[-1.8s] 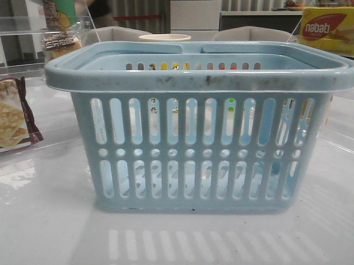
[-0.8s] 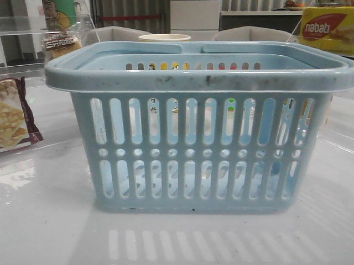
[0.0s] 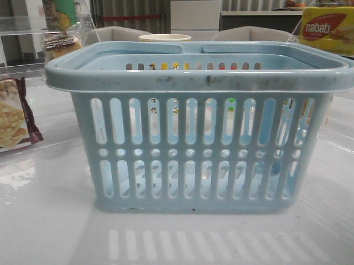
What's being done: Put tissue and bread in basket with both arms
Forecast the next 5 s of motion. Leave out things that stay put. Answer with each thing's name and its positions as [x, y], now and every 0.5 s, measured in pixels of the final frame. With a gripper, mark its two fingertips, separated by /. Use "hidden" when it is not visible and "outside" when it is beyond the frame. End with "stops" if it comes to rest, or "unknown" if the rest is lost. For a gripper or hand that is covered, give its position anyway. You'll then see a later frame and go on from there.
black tissue pack: hidden hidden hidden hidden hidden hidden hidden [308, 1] [250, 28] [222, 115] [226, 159]

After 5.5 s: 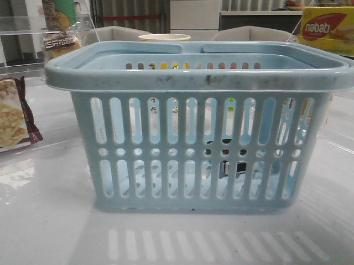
bread in clear wrapper: [63, 45] [63, 45] [63, 45] [63, 45] hidden hidden [188, 83] [156, 136] [162, 138] [169, 139] [171, 139]
robot's left gripper: outside outside/[19, 8] [31, 36]/[60, 35] [46, 50]/[69, 50] [40, 17]/[48, 17] outside [155, 17]/[174, 16] outside outside outside outside

